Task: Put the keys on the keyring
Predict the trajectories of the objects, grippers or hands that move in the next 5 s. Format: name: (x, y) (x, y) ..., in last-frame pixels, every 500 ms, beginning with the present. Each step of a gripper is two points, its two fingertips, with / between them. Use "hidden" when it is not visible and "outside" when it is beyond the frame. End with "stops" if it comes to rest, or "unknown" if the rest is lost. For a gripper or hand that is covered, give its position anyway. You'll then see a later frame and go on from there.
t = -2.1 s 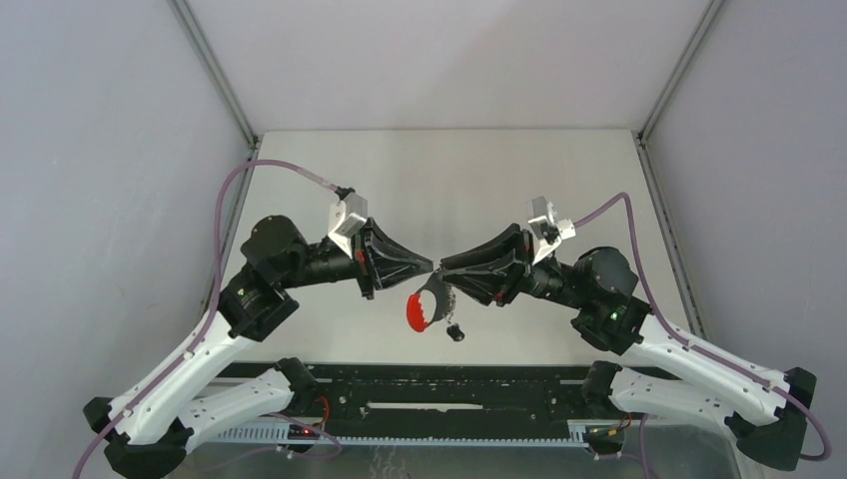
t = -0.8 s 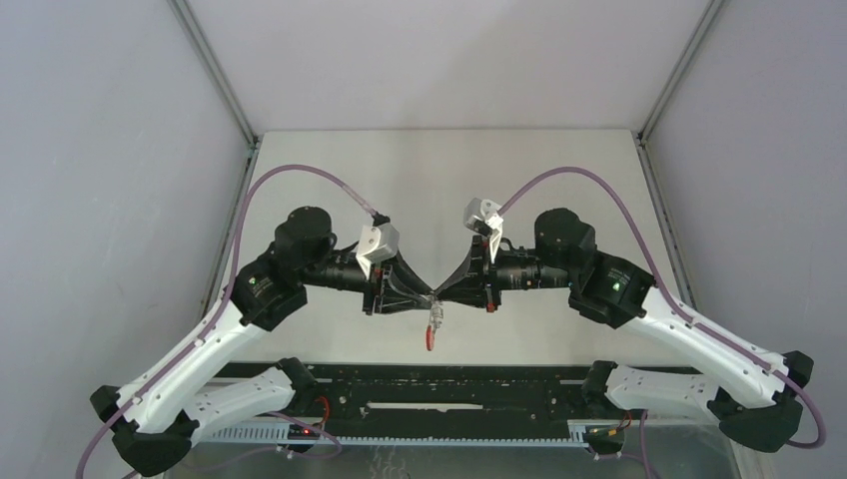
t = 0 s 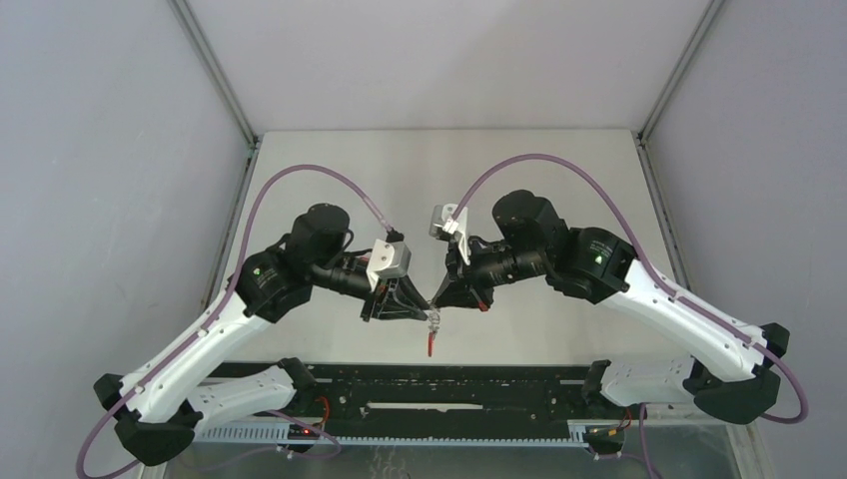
metal keyring holder with red grip: (433, 329) (438, 332) (428, 340) (429, 340) (430, 333) (448, 303) (456, 292) (451, 299) (445, 308) (438, 318) (451, 322)
robot's left gripper: (429, 310)/(428, 316) (421, 305)/(420, 319) (428, 302)/(427, 311) (427, 314)/(427, 317) (428, 314)/(428, 314) (444, 270)/(444, 270) (448, 264)/(448, 264) (445, 274)/(445, 274) (445, 273)/(445, 276) (441, 292)/(441, 294) (439, 301)/(438, 304)
robot's right gripper: (434, 303)/(434, 303) (436, 308)/(436, 308) (430, 309)/(430, 309) (428, 312)/(428, 312) (430, 309)/(431, 299) (464, 294)/(465, 271) (456, 280)/(457, 263) (453, 275)/(453, 262) (447, 269)/(447, 269) (446, 285)/(446, 285) (445, 295)/(445, 295)

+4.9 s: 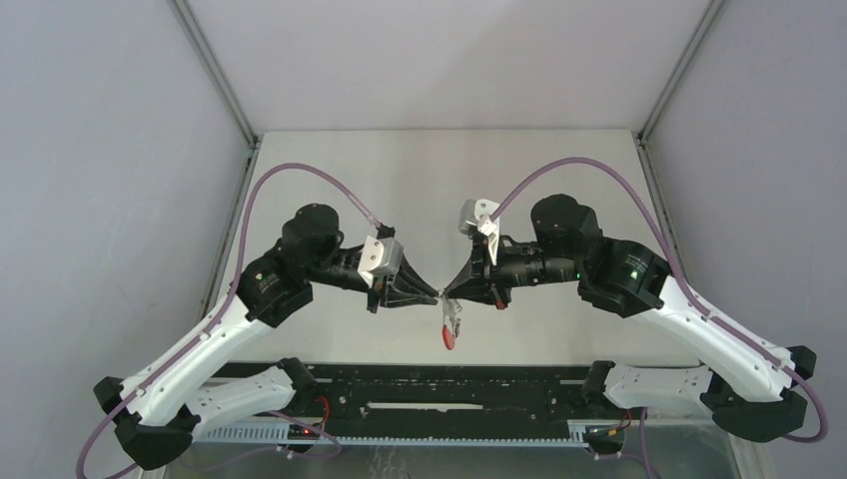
metal keyring holder with red grip: (451, 322) (448, 323) (440, 329) (434, 332) (438, 333) (434, 334) (431, 334) (431, 336) (433, 331) (438, 326) (434, 337)
robot's left gripper: (438, 297)/(438, 301) (438, 305)/(437, 309) (439, 303)/(439, 303) (431, 313)/(431, 313) (433, 313)/(433, 313) (433, 312)/(433, 312) (430, 308)/(430, 308) (429, 309)/(429, 309) (429, 308)/(429, 308) (429, 302)/(426, 319) (433, 302)/(432, 314)
robot's right gripper: (445, 292)/(445, 292) (444, 298)/(444, 298) (442, 303)/(442, 303) (474, 309)/(475, 278) (477, 310)/(478, 281) (464, 315)/(464, 287) (441, 318)/(441, 298) (432, 312)/(433, 302) (430, 307)/(430, 307) stops

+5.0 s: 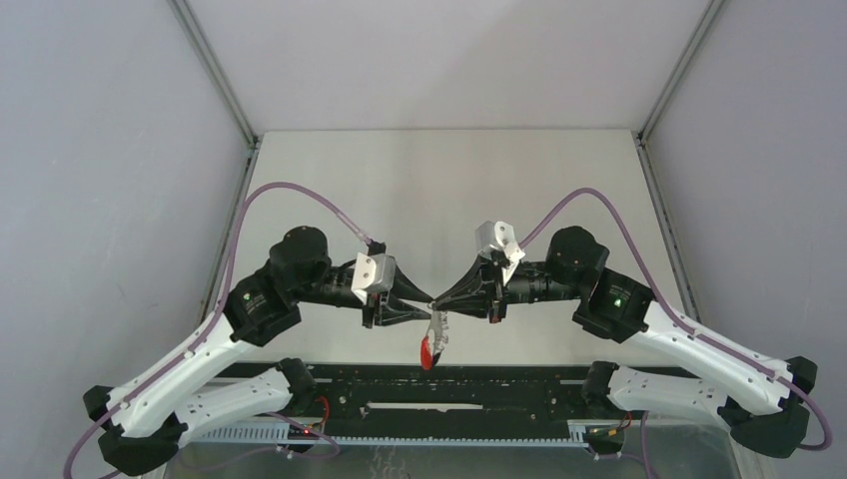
metal keyring holder with red grip: (434, 337) (435, 330) (433, 325) (414, 311) (383, 322) (374, 338) (374, 329) (373, 329) (381, 329) (382, 339) (380, 328)
key with red tag: hidden (375, 263) (375, 263) (375, 263) (375, 263) (375, 263) hidden (431, 250) (441, 257) (448, 280) (457, 286)
robot's left gripper: (433, 302)/(432, 314) (432, 306)/(431, 314) (430, 306)/(430, 306) (415, 291)/(415, 291) (377, 301)/(377, 301) (368, 316)/(368, 316) (368, 315)/(368, 315) (367, 311)/(367, 311) (372, 311)/(372, 311) stops
robot's right gripper: (433, 303)/(433, 303) (428, 302)/(428, 302) (427, 307)/(427, 291) (443, 263)/(464, 229) (420, 255)/(446, 237) (375, 247)/(399, 234) (360, 268)/(377, 257) (409, 257)/(415, 255) (439, 253)/(444, 252) (450, 276)/(456, 275) (442, 269)/(475, 263)

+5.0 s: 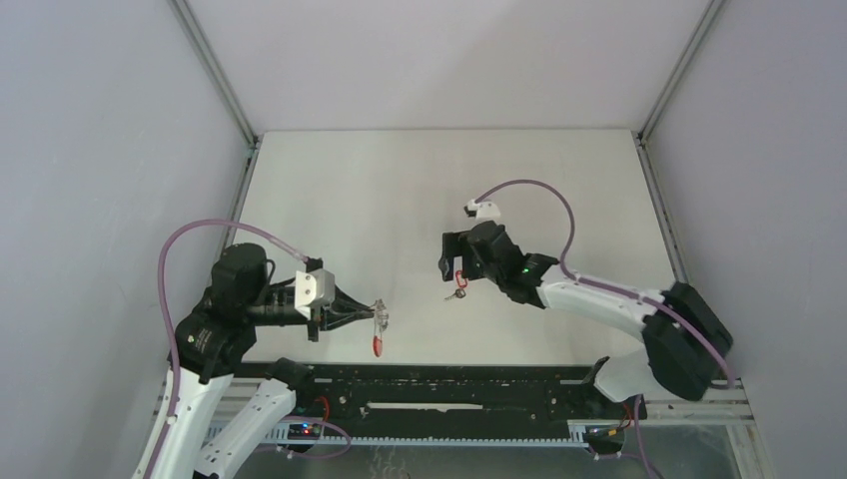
metal keyring holder with red grip: (380, 327) (384, 326) (384, 325) (384, 328) (385, 332) (387, 330) (391, 339) (396, 348) (406, 345) (425, 332) (433, 330)
key with red tag: (458, 286) (458, 286) (458, 286) (458, 286) (456, 284) (453, 286) (450, 296) (448, 307) (439, 315) (441, 307) (441, 306)
robot's left gripper: (375, 311)/(375, 311) (377, 308)/(377, 308) (378, 308)/(378, 308) (378, 308)/(378, 308) (377, 308)/(377, 308) (379, 308)/(379, 308) (383, 304)/(383, 304) (390, 333)/(390, 333) (409, 321)/(409, 321) (427, 302)/(427, 302) (431, 312)/(431, 312)
robot's right gripper: (443, 263)/(477, 257) (464, 283)/(478, 281) (459, 294)/(470, 294) (460, 287)/(467, 287) (461, 286)/(461, 286) (451, 279)/(451, 279) (465, 304)/(465, 304) (450, 308)/(450, 308) (444, 313)/(444, 313) (446, 311)/(446, 311) (449, 305)/(449, 305)

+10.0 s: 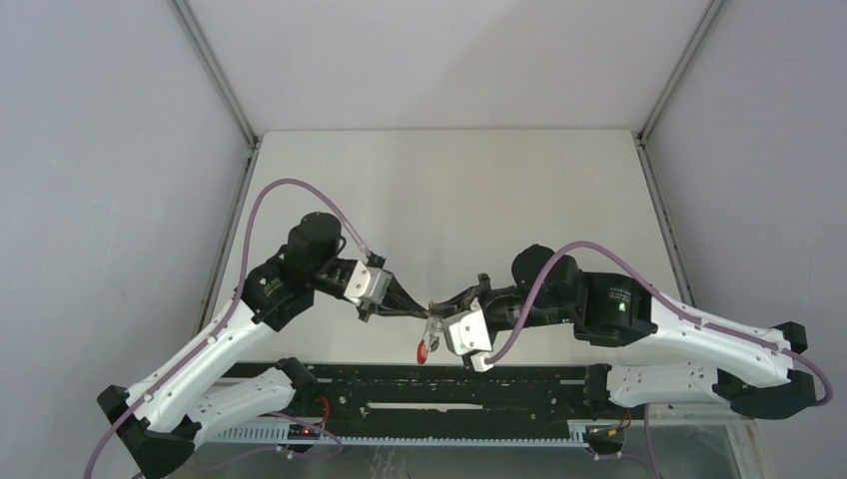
metal keyring holder with red grip: (429, 335) (429, 337) (429, 339) (432, 334) (435, 331) (434, 329) (433, 328) (434, 325) (432, 321) stops
robot's left gripper: (429, 316)/(429, 316) (428, 318)/(428, 318) (428, 320)/(428, 320) (433, 312)/(433, 312) (435, 302)/(435, 302) (433, 302)/(433, 302) (432, 301)/(432, 301) (432, 297)/(432, 297) (431, 296)/(431, 296) (428, 289)/(428, 289) (426, 284)/(426, 284)
robot's right gripper: (430, 311)/(430, 311) (427, 311)/(427, 311) (424, 312)/(424, 312) (423, 303)/(422, 298) (424, 294)/(422, 285) (421, 297)/(418, 287) (419, 297)/(415, 287) (418, 293)/(412, 281) (418, 292)/(407, 274) (418, 290)/(400, 268) (414, 287)/(396, 267)

